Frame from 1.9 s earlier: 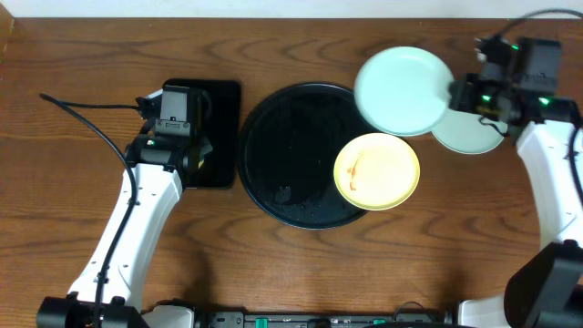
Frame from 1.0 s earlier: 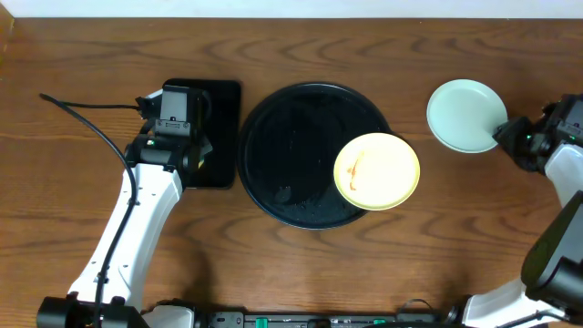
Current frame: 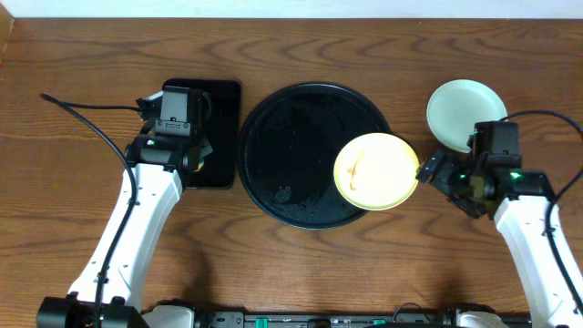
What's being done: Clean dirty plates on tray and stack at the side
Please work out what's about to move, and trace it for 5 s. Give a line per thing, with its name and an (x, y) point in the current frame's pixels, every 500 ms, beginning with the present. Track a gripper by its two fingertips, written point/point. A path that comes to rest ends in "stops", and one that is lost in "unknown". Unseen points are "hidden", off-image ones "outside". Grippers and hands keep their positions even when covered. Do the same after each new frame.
yellow plate: (376, 171) (376, 171) (374, 163) (344, 153) (321, 155) (314, 165) stops
green and yellow sponge: (189, 146) (189, 146) (189, 146) (206, 140) (243, 137) (295, 144) (313, 152) (314, 154) stops
robot's left gripper: (173, 145)/(177, 143) (173, 145)/(177, 143) (173, 145)/(177, 143) (182, 142)/(186, 140) (243, 133)/(247, 132) (297, 142)/(301, 142) (303, 151)/(317, 150) (299, 151)/(317, 151) (302, 155)/(320, 160) (303, 161)/(319, 165) (310, 163)/(314, 164)
robot's right gripper: (419, 169)/(453, 194) (403, 175)/(424, 190) (408, 182)/(408, 182) (376, 159)/(376, 159) (356, 165)/(356, 165) (350, 167)/(350, 167) stops

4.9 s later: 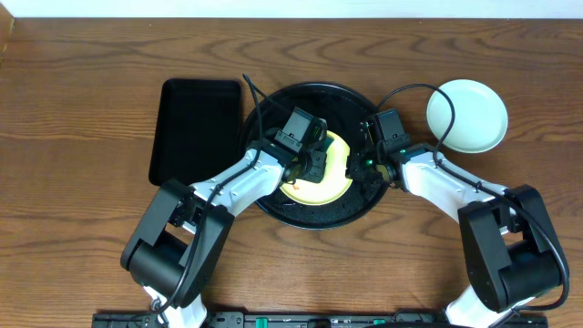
yellow plate: (314, 166) (311, 168) (310, 169) (313, 166) (312, 167) (303, 165) (295, 164) stops
green and yellow sponge: (317, 158) (305, 160) (293, 159) (300, 150) (299, 165) (266, 143) (237, 123) (262, 143) (279, 157) (275, 156) (274, 155)
robot's left gripper: (312, 163)/(315, 164) (294, 165)/(297, 166) (268, 151)/(271, 152) (295, 152)/(299, 152) (285, 176)/(289, 176) (254, 163)/(258, 163) (230, 133)/(233, 132) (276, 152)/(280, 151) (271, 165)/(275, 164) stops
robot's right gripper: (351, 167)/(351, 167) (347, 170)/(347, 170) (348, 171)/(348, 171) (352, 170)/(352, 170) (352, 171)/(352, 171) (359, 169)/(359, 169) (352, 164)/(356, 164) (333, 144)/(349, 146) (326, 157)/(342, 158) (323, 159)/(324, 159) (332, 168)/(332, 168)

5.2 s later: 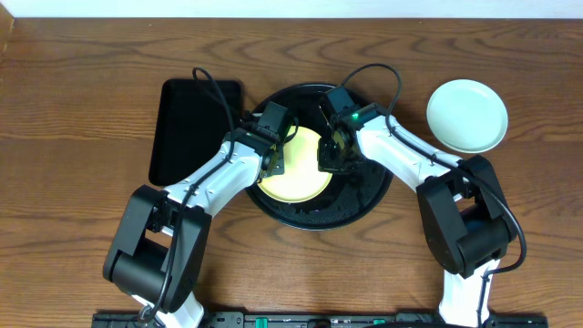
yellow plate: (293, 164) (304, 168) (332, 129) (337, 107) (341, 85) (380, 91) (456, 99) (487, 110) (467, 115) stops
green and yellow sponge: (268, 155) (219, 109) hidden hidden (186, 145) (186, 145) (186, 146) (186, 144) (188, 139) (195, 128) (198, 137)
robot's left gripper: (252, 160)/(255, 160) (219, 122)/(222, 122) (157, 126)/(161, 124) (171, 147)/(174, 145) (177, 148)/(181, 146) (178, 149)/(181, 147) (178, 149)/(181, 147) (178, 149)/(181, 147) (181, 142)/(184, 140) (195, 138)/(201, 135) (180, 129)/(208, 117)
robot's right gripper: (334, 169)/(334, 169) (345, 168)/(345, 168) (377, 121)/(377, 121) (376, 85)/(376, 85) (357, 61)/(357, 61) (406, 77)/(406, 77) (509, 109)/(509, 109) (523, 133)/(524, 134) (478, 103)/(507, 127) (439, 92)/(478, 108) (391, 105)/(432, 112)

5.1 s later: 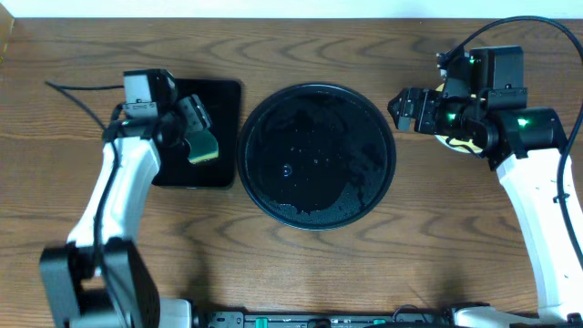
robot's left gripper: (177, 122)/(204, 111) (185, 132)/(194, 129) (189, 133)/(191, 133) (184, 130)/(186, 129) (191, 133)/(195, 131) (170, 120)/(192, 110) (150, 128)/(182, 114) (150, 191)/(182, 178) (149, 222)/(189, 208) stops
robot's right gripper: (389, 106)/(430, 112) (402, 115)/(405, 115) (404, 118)/(405, 118) (404, 118)/(404, 118) (404, 118)/(404, 118) (404, 124)/(404, 124) (405, 141)/(415, 142) (399, 209)/(429, 205) (380, 207)/(426, 201) (365, 193)/(408, 183) (367, 196)/(410, 187)

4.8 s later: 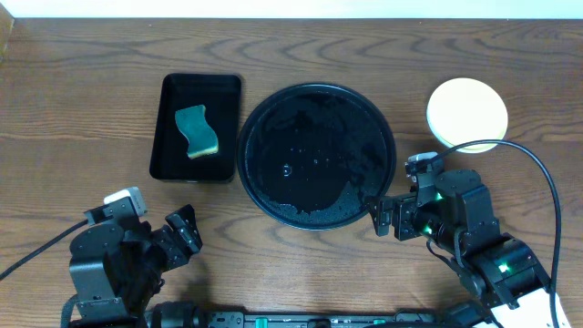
robot's left gripper: (149, 222)/(189, 208) (149, 222)/(189, 208) (149, 222)/(189, 208) (149, 222)/(189, 208) (149, 222)/(189, 208) (149, 223)/(189, 209) (168, 218)/(209, 213) (179, 185)/(218, 186) (161, 190)/(198, 183) stops
robot's right gripper: (366, 200)/(409, 191) (392, 188)/(433, 181) (411, 192)/(454, 182) (426, 188)/(476, 183) stops

